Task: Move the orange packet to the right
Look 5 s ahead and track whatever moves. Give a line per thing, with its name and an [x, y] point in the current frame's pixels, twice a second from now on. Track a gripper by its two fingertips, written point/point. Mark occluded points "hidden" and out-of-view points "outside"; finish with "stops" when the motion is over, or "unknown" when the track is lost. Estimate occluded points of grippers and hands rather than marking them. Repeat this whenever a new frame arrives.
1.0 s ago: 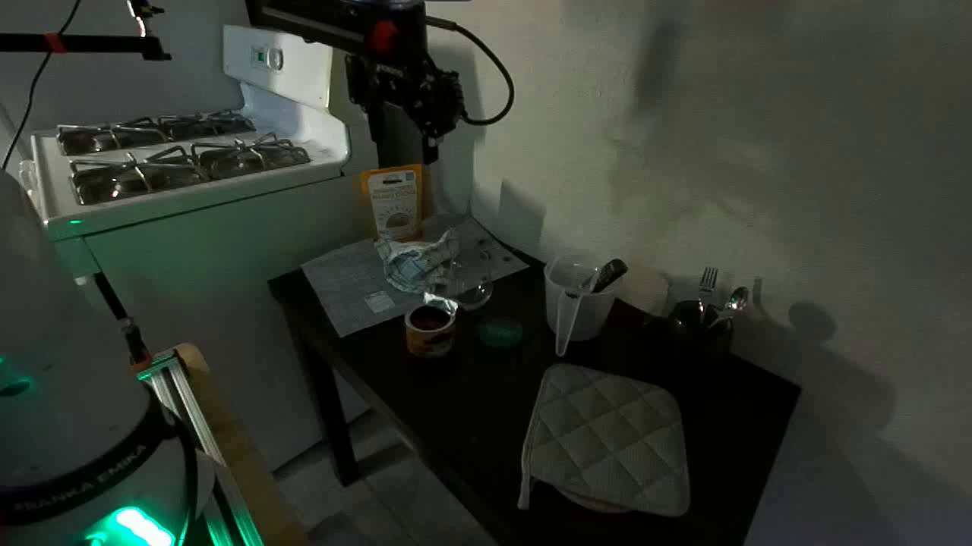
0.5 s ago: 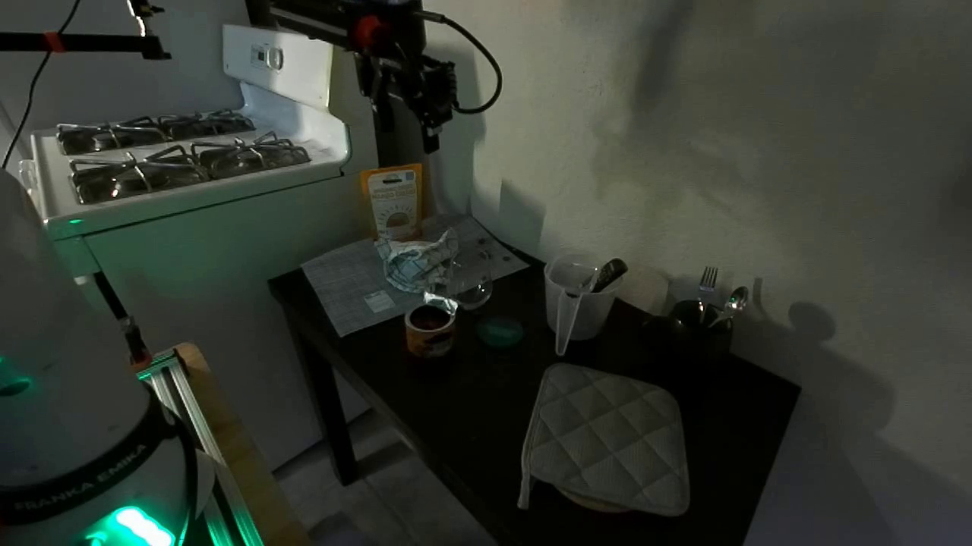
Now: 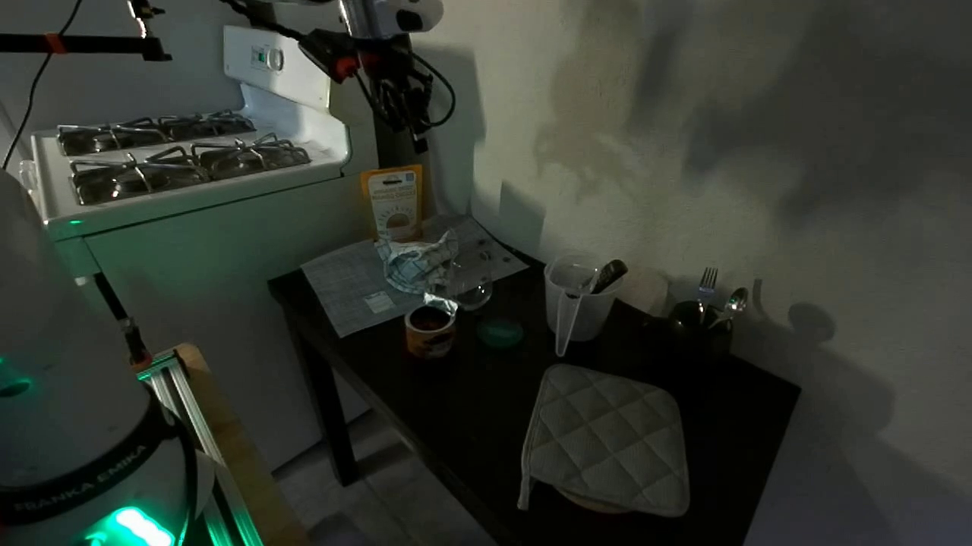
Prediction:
orange packet: [396, 205] [396, 205] [396, 205] [396, 205] [396, 205] [396, 203] [398, 178] [405, 148] [430, 135] [491, 117] [588, 106]
gripper: [423, 151]/[401, 132] [416, 160]/[396, 141] [411, 175]/[402, 156] [390, 174]/[380, 159] [400, 183]/[394, 173] [401, 184]/[400, 182] [397, 173]/[397, 173] [408, 119]/[409, 118] [420, 111]/[420, 110] [494, 85]/[494, 85] [608, 56]/[609, 55]

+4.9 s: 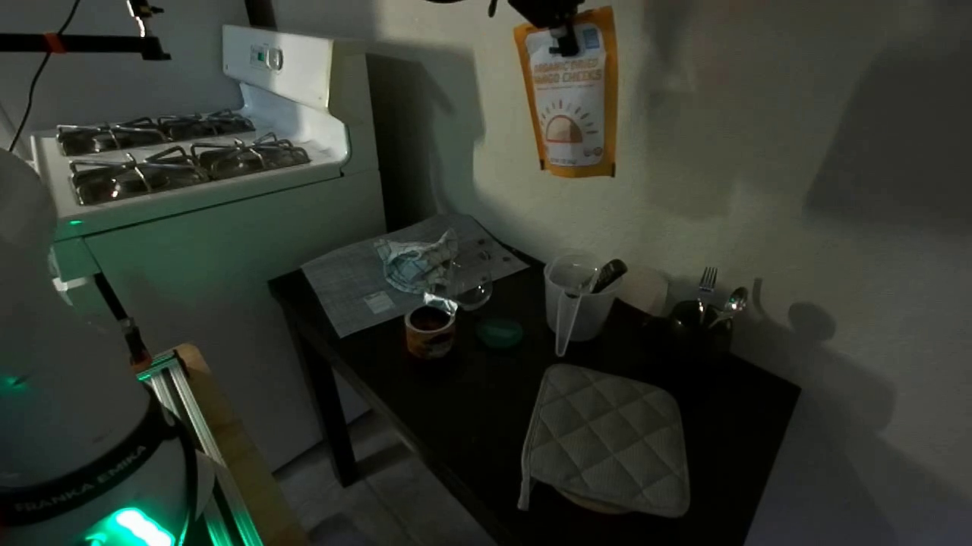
orange packet: [569, 94] [641, 138] [721, 199] [795, 262] [771, 300] [768, 302] [784, 330] [792, 354] [789, 375] [782, 386] [772, 389]
gripper: [575, 54]/[576, 53] [656, 90]/[658, 88] [711, 100]/[713, 99] [828, 202]/[832, 201] [803, 261]/[806, 261] [795, 266]/[798, 266] [812, 300]/[815, 300] [825, 323]/[827, 324] [824, 349]/[827, 350] [809, 352]/[812, 352] [782, 342]/[834, 348]

